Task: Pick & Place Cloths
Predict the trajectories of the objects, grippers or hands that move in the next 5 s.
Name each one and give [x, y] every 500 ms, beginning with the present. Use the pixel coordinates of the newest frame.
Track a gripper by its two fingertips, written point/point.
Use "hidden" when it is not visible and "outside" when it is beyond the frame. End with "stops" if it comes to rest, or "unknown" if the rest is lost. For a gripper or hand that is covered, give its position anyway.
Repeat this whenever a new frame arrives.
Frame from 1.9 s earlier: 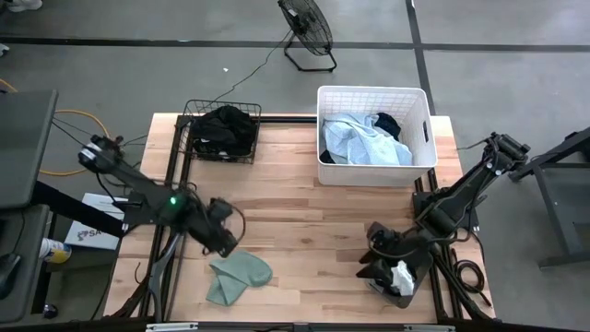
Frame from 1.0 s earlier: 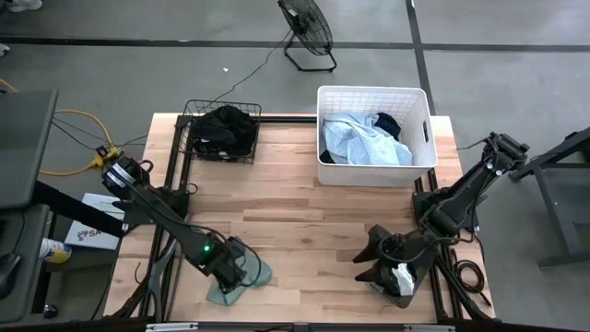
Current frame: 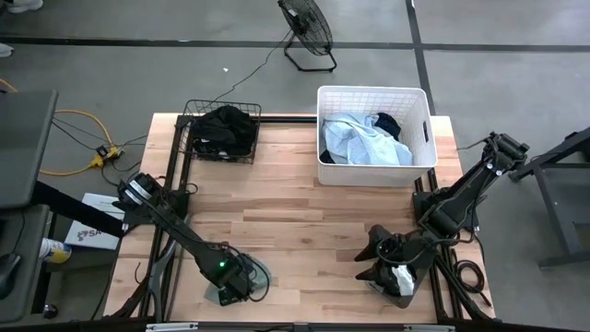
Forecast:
green cloth: [239, 277] [240, 277] [248, 275] [283, 271] [309, 261] [325, 252] [329, 248] [330, 248] [329, 248] [334, 248] [367, 260]
robot's left gripper: [224, 261]/[229, 284] [230, 264]/[231, 274] [237, 270]/[237, 270] [271, 268]/[271, 268] [301, 257]/[301, 258] [314, 246]/[314, 247] [317, 244]/[318, 245] [322, 241]/[322, 242] [322, 242]/[323, 243] [320, 230]/[320, 247] [287, 206]/[290, 226]
robot's right gripper: [357, 278]/[355, 262] [357, 278]/[355, 262] [355, 276]/[355, 261] [354, 274]/[352, 257] [342, 261]/[338, 240] [329, 257]/[325, 235] [319, 262]/[316, 242] [317, 260]/[316, 241] [317, 252]/[316, 250] [321, 252]/[321, 251] [360, 264]/[360, 263]

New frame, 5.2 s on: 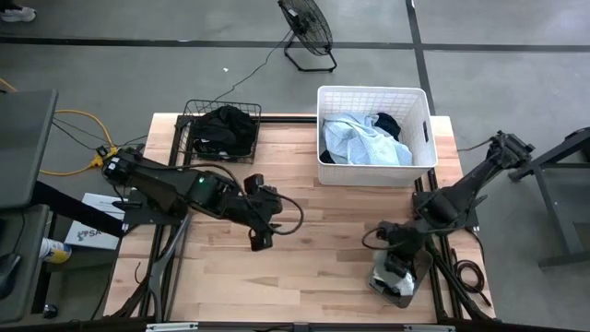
green cloth: [387, 267] [393, 269] [397, 271] [399, 273] [404, 278] [405, 278] [405, 278] [406, 278] [408, 277] stops
small dark grey bin: [401, 273] [401, 273] [401, 273] [401, 275] [403, 281] [403, 282] [403, 282] [403, 283] stops
robot's left gripper: [278, 204]/[282, 224] [268, 195]/[269, 216] [254, 213]/[251, 232] [239, 211]/[233, 228] [234, 210]/[227, 226] stops
robot's right gripper: [385, 270]/[385, 269] [402, 267]/[403, 266] [399, 268]/[400, 267] [399, 273]/[400, 272] [407, 280]/[417, 271] [414, 277]/[424, 269] [397, 266]/[407, 262] [407, 277]/[415, 273] [408, 289]/[416, 285] [410, 258]/[417, 256] [422, 256]/[431, 254]

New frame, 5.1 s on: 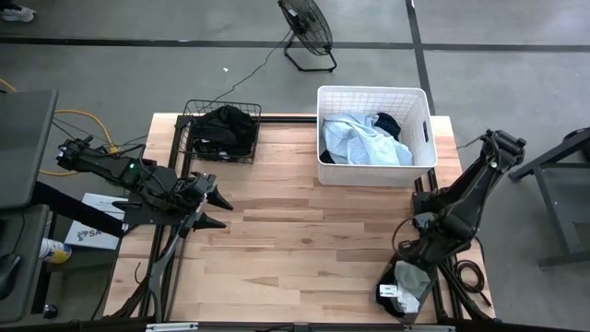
robot's left gripper: [233, 210]/[226, 226] [233, 210]/[226, 226] [232, 210]/[226, 227] [232, 210]/[226, 227] [232, 210]/[226, 227] [233, 209]/[226, 226] [233, 210]/[226, 226] [235, 206]/[229, 223] [244, 213]/[236, 230] [237, 211]/[228, 228] [221, 198]/[213, 216]
robot's right gripper: [423, 256]/[431, 254] [421, 256]/[430, 254] [413, 267]/[421, 265] [403, 282]/[411, 278] [423, 286]/[429, 280] [424, 286]/[429, 279] [417, 275]/[420, 268] [394, 248]/[394, 240] [388, 245]/[388, 238] [356, 246]/[353, 239] [368, 217]/[365, 211]

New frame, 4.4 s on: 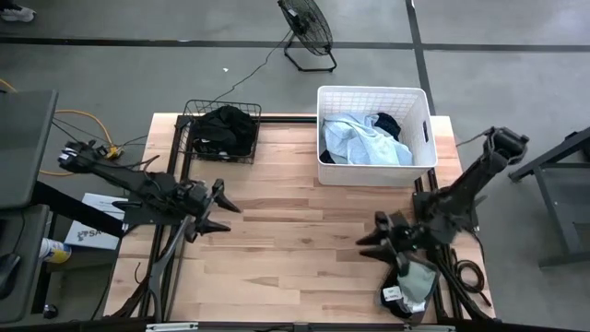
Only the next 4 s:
robot's left gripper: [240, 213]/[231, 230] [222, 199]/[214, 217] [217, 195]/[209, 212] [223, 199]/[217, 215] [230, 203]/[222, 218] [230, 207]/[222, 224] [227, 222]/[216, 238] stops
robot's right gripper: [361, 256]/[358, 248] [365, 221]/[361, 215] [375, 211]/[372, 204] [380, 204]/[377, 197] [375, 213]/[371, 207] [371, 206]/[369, 200] stops

